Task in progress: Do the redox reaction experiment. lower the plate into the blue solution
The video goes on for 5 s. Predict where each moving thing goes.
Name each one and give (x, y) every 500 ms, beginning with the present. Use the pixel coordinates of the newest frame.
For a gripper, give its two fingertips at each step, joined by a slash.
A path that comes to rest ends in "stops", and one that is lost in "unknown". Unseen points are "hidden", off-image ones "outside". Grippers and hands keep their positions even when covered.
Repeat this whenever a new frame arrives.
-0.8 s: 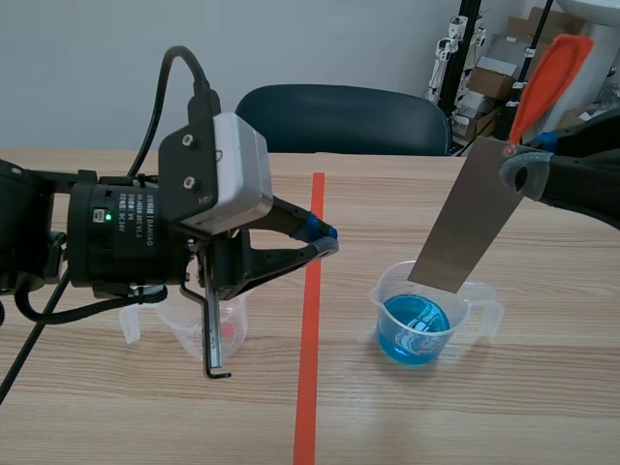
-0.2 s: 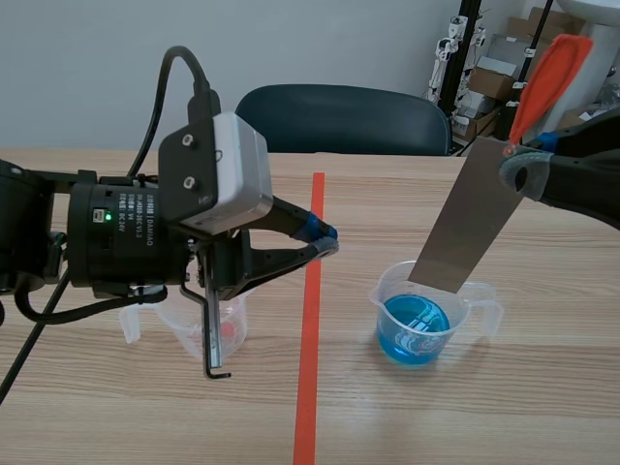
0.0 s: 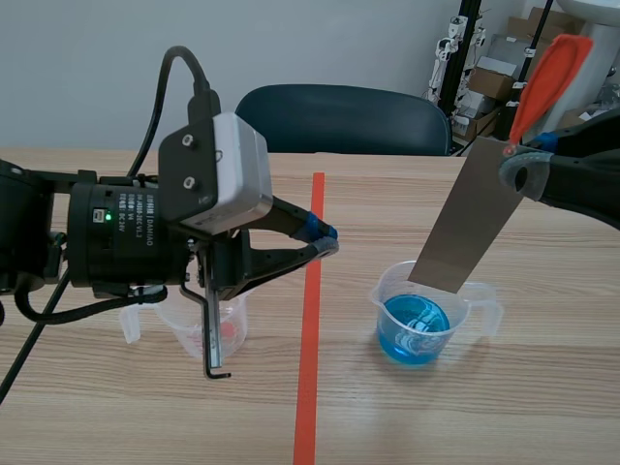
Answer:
metal plate with red clip: (485, 188) (485, 188) (479, 198) (471, 210) (462, 222) (452, 235) (440, 251) (429, 266) (428, 275) stops
robot's left gripper: (330, 247)/(330, 247) (311, 273)/(311, 273) (199, 286)/(199, 286) (108, 379)/(108, 379) outside outside outside (131, 443)/outside (131, 442)/outside (141, 447)/outside (134, 443)/outside
robot's right gripper: (518, 160)/(518, 159) (518, 160)/(518, 159) (518, 160)/(518, 159) (502, 179)/(502, 178) (488, 197)/(488, 196) (476, 213)/(477, 212) (457, 233)/(457, 232) (446, 250)/(446, 250) (445, 261)/(445, 261) stops

